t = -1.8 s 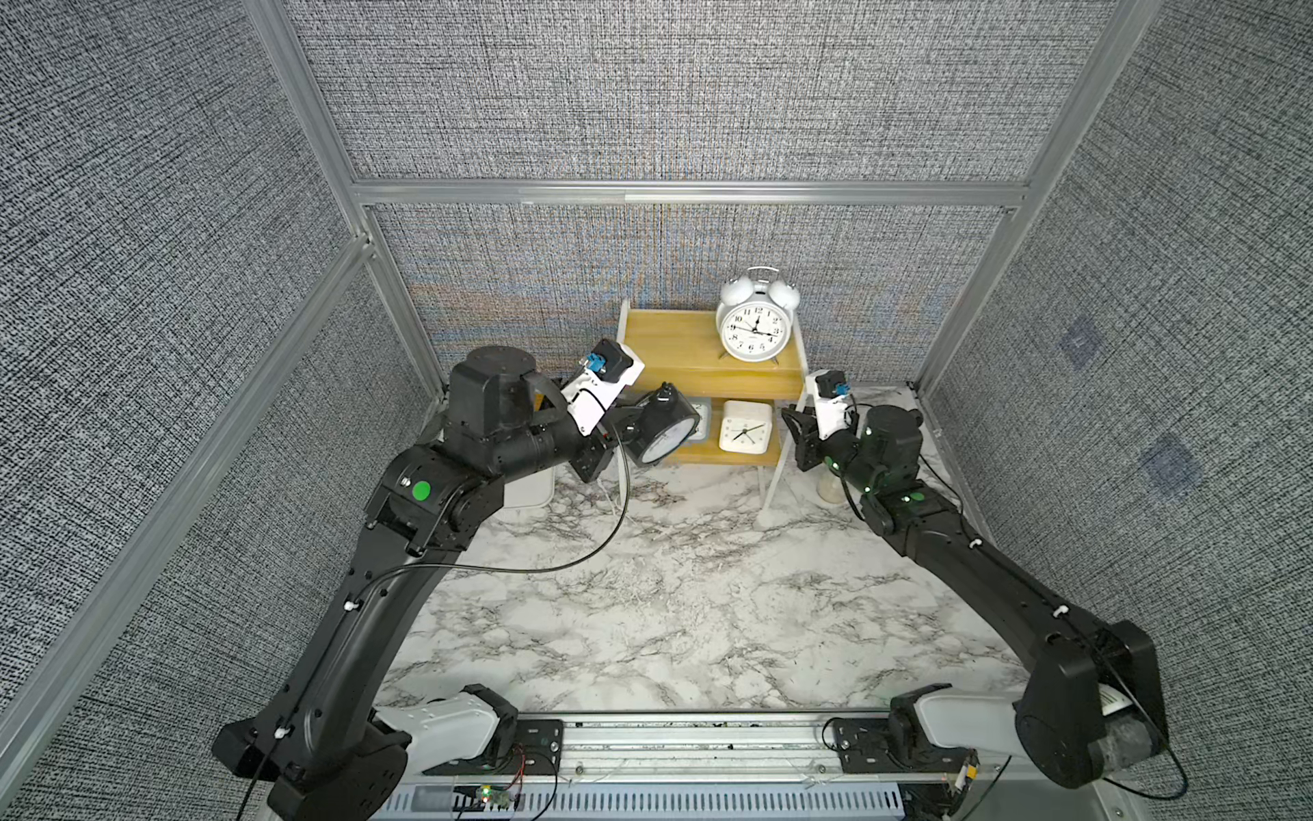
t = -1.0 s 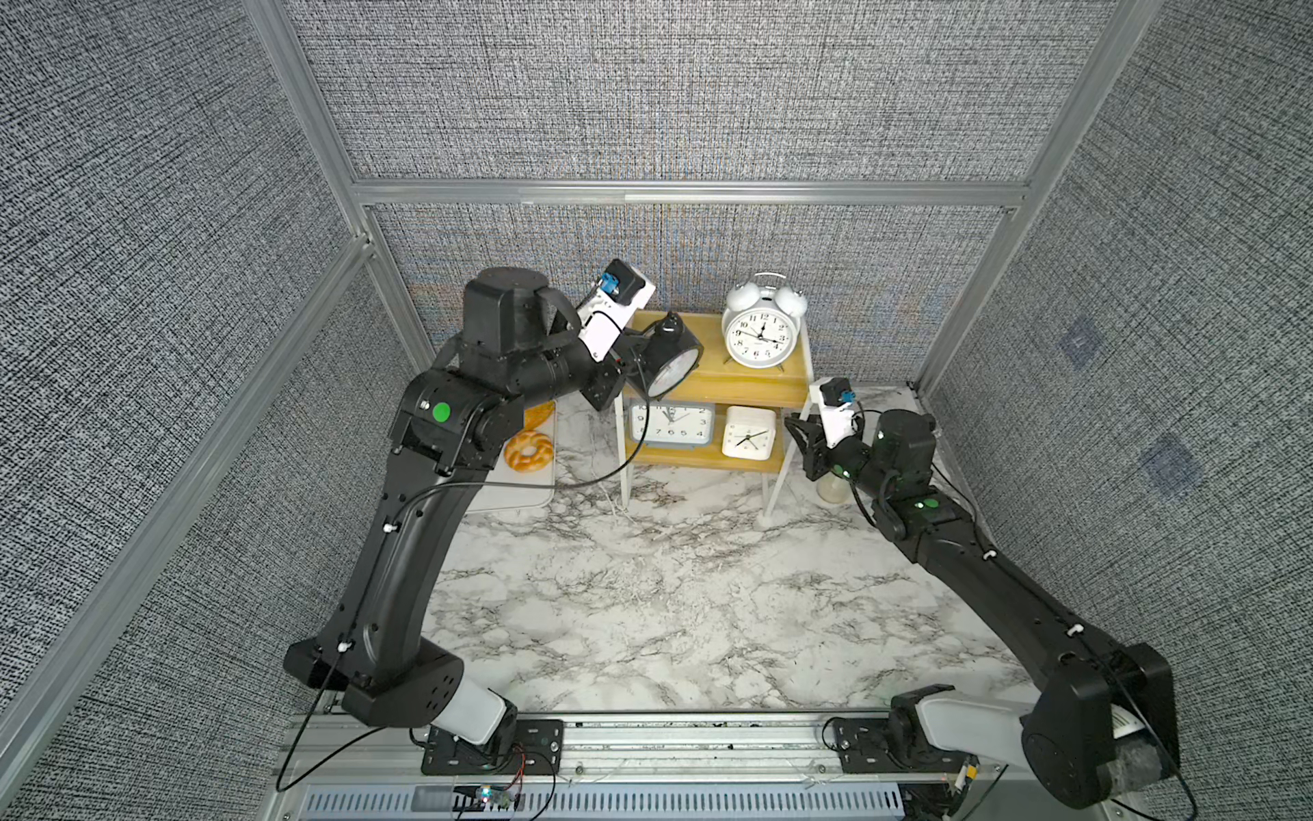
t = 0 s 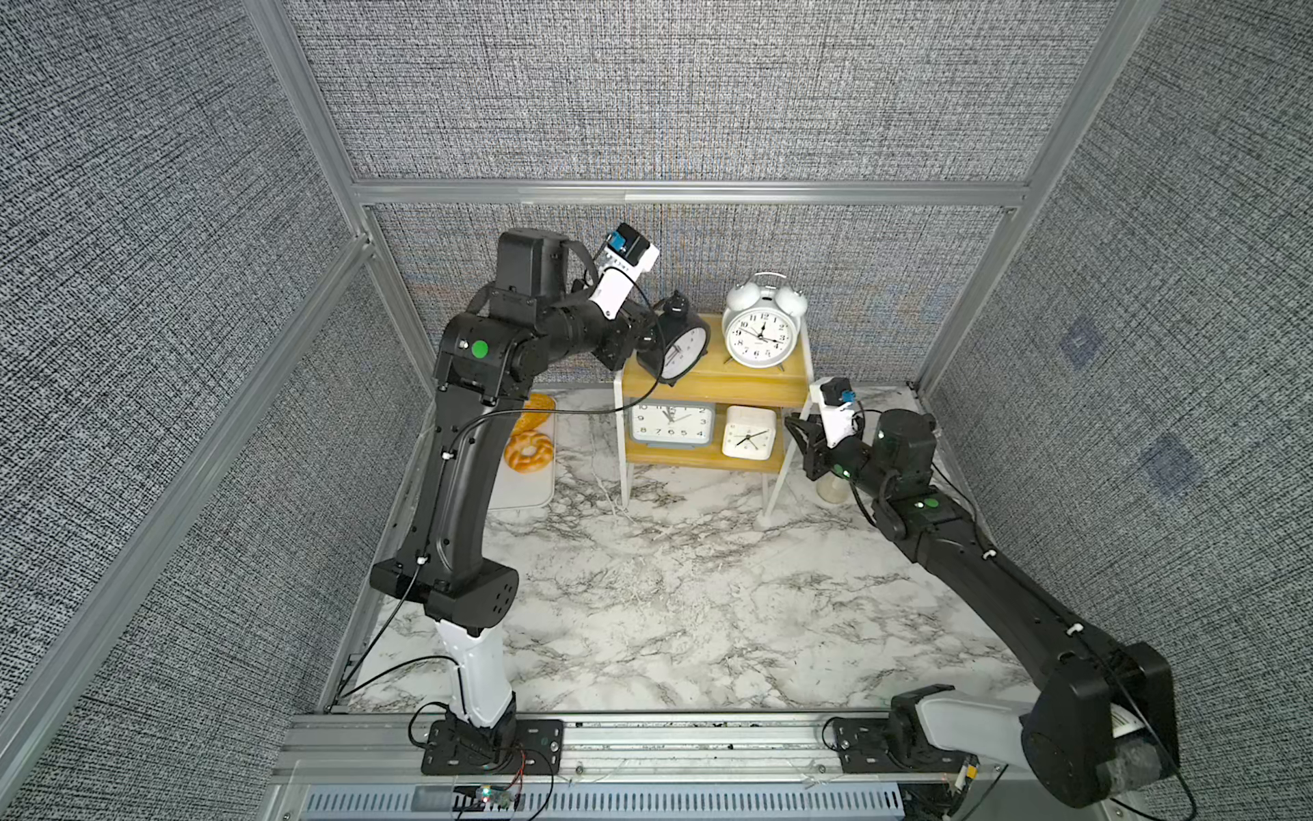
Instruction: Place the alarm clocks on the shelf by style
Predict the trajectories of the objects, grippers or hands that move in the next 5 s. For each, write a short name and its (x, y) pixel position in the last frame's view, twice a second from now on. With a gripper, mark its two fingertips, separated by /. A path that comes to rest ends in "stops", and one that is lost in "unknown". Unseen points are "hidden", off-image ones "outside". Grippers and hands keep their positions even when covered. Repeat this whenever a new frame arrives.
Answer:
black twin-bell alarm clock: (671, 341) (673, 343) (668, 349) (667, 397) (693, 476) (701, 495) (700, 495) (700, 498) (714, 497) stops
robot's left gripper: (650, 315)/(654, 318) (651, 317)/(655, 320) (649, 318)/(653, 321) (645, 365)/(648, 369) (688, 452)/(689, 456) (696, 470)/(697, 475) (697, 468)/(698, 473) (698, 467)/(699, 474) (691, 445)/(698, 493) (680, 439)/(687, 491) (693, 442)/(697, 485)
robot's right gripper: (788, 420)/(794, 417) (789, 421)/(799, 415) (788, 422)/(805, 412) (786, 430)/(818, 401) (734, 488)/(741, 440) (724, 492)/(727, 450) (721, 489)/(722, 467) (722, 491)/(722, 474) (733, 485)/(734, 469) stops

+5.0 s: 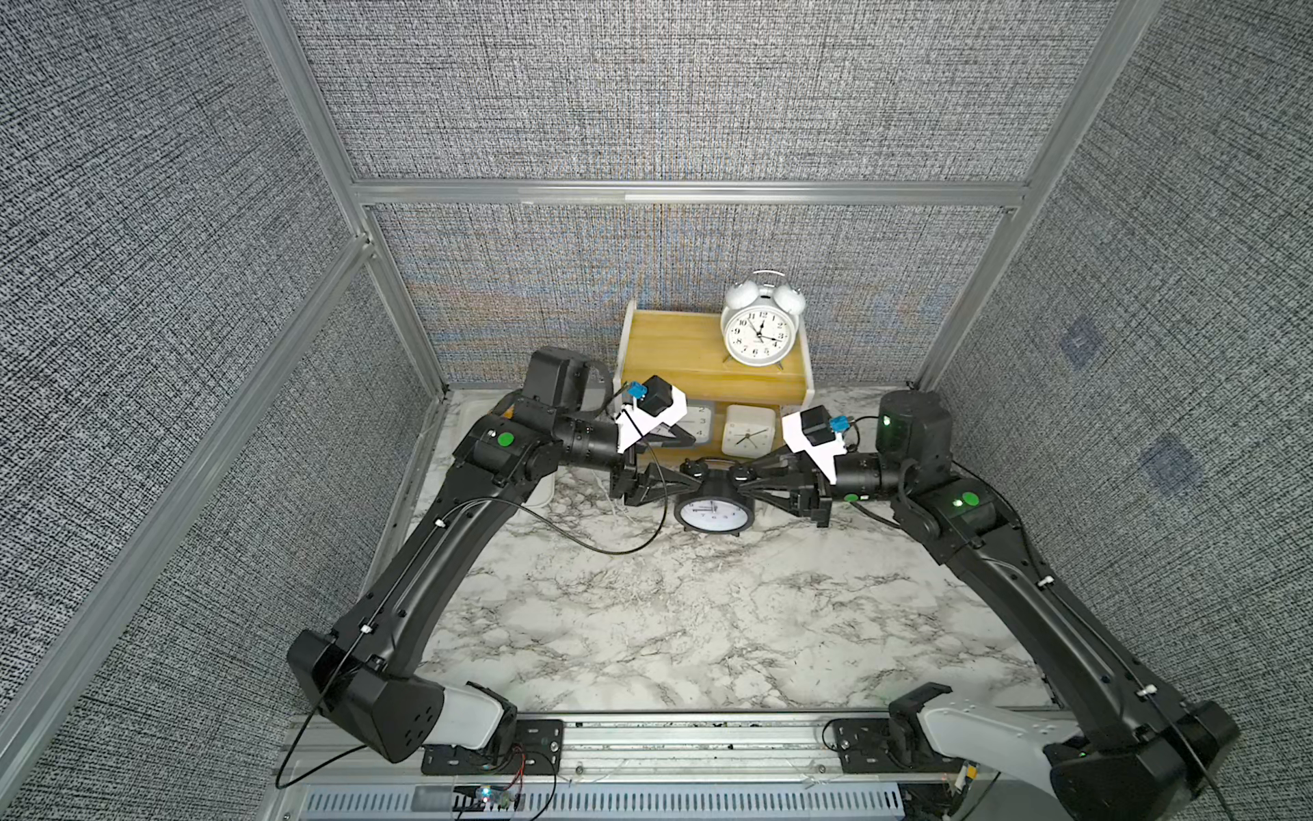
black twin-bell alarm clock: (714, 501) (714, 501) (714, 501) (710, 499) (707, 492) (701, 433) (686, 368) (676, 331) stops
robot's left gripper: (693, 442)/(697, 485) (697, 455)/(699, 486) (700, 464)/(700, 480) (697, 462)/(698, 478) (693, 458)/(695, 475) (686, 407)/(691, 424) (667, 342)/(677, 356) (654, 302)/(665, 312) (656, 301)/(667, 311) (658, 310)/(668, 318) (649, 297)/(675, 321)
robot's right gripper: (740, 488)/(740, 470) (739, 487)/(739, 469) (739, 486)/(739, 468) (738, 484)/(738, 466) (739, 484)/(741, 451) (760, 471)/(778, 431) (773, 462)/(796, 425) stops

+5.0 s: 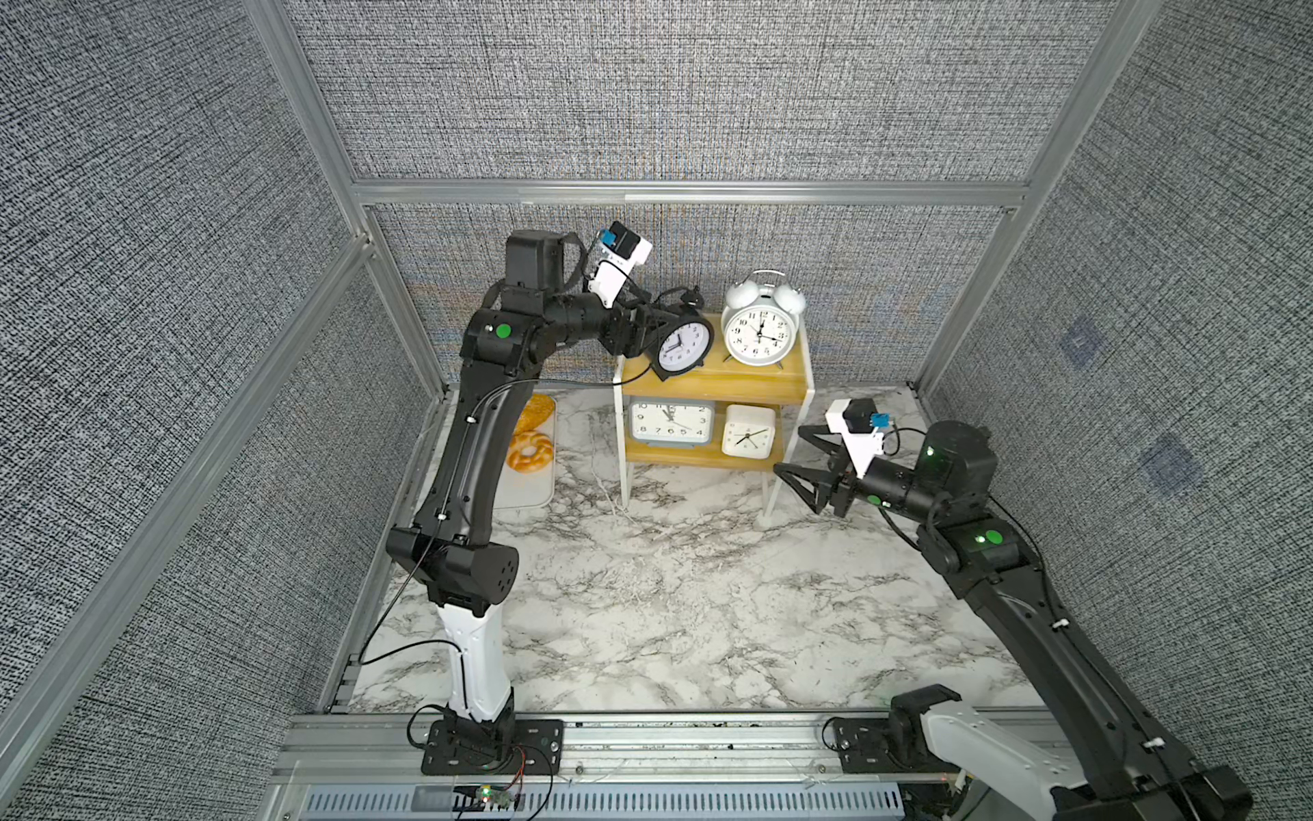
robot's left gripper: (649, 297)/(675, 321) (631, 319)/(663, 349) (630, 327)/(660, 357) (624, 324)/(654, 351) (617, 320)/(648, 346) (615, 316)/(647, 341) (607, 325)/(643, 356) (555, 366)/(602, 390) (484, 445)/(541, 445) (478, 483)/(536, 483) (480, 502)/(534, 500)
robot's right gripper: (775, 466)/(798, 431) (774, 468)/(797, 434) (773, 469)/(795, 434) (773, 468)/(795, 434) (774, 468)/(797, 434) (774, 468)/(797, 434) (776, 465)/(801, 432) (789, 458)/(823, 433) (823, 469)/(868, 461) (892, 491)/(951, 509) (866, 501)/(920, 511)

